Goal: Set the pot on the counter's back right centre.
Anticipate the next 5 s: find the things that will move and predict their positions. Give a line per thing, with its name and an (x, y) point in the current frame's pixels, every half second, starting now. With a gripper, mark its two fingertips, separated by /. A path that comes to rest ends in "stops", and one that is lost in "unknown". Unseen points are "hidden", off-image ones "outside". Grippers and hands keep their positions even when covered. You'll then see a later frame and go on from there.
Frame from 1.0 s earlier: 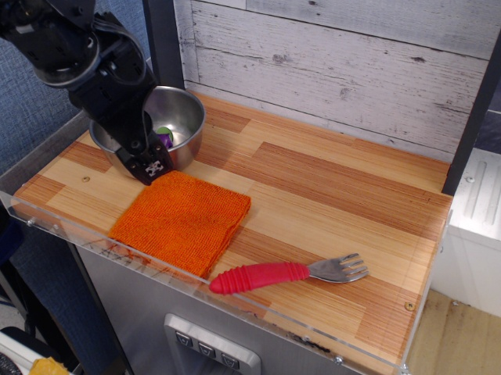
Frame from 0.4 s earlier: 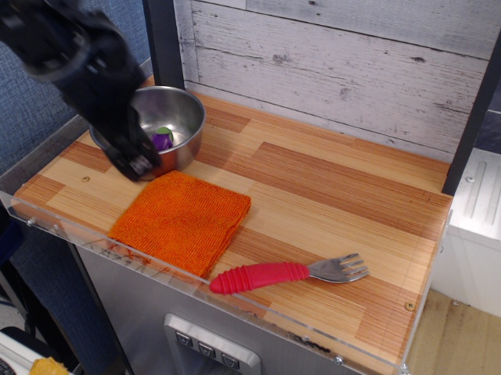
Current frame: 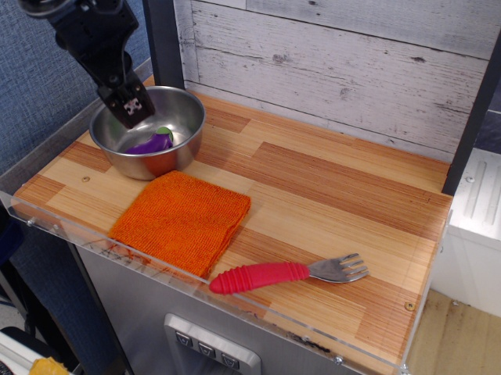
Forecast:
steel pot: (148, 132) (148, 132) (148, 132) (148, 132) (148, 132) (129, 134) (119, 138) (139, 92) (224, 79) (273, 110) (309, 146)
purple toy eggplant: (152, 144) (152, 144) (152, 144) (152, 144) (152, 144) (136, 144) (138, 143) (157, 97) (243, 84) (284, 118) (315, 155)
black robot gripper: (141, 123)/(114, 104) (159, 123)/(128, 99) (174, 145)/(136, 119) (180, 168)/(142, 141) (172, 180)/(146, 155) (161, 170)/(154, 162) (157, 165)/(150, 157) (178, 118)/(171, 110) (264, 110)/(258, 102) (303, 150)/(297, 141) (329, 189)/(323, 180)

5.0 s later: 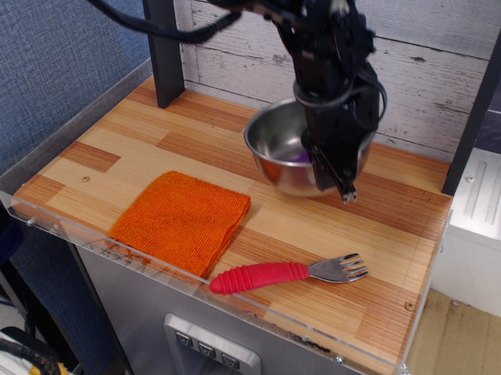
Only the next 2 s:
steel pot: (309, 146) (325, 165) (333, 171) stops
purple toy eggplant: (315, 155) (322, 175) (323, 184) stops
black robot gripper: (329, 189)/(323, 180) (338, 216)/(334, 205) (344, 234)/(339, 221) (346, 216)/(330, 177) (355, 177)/(331, 137)

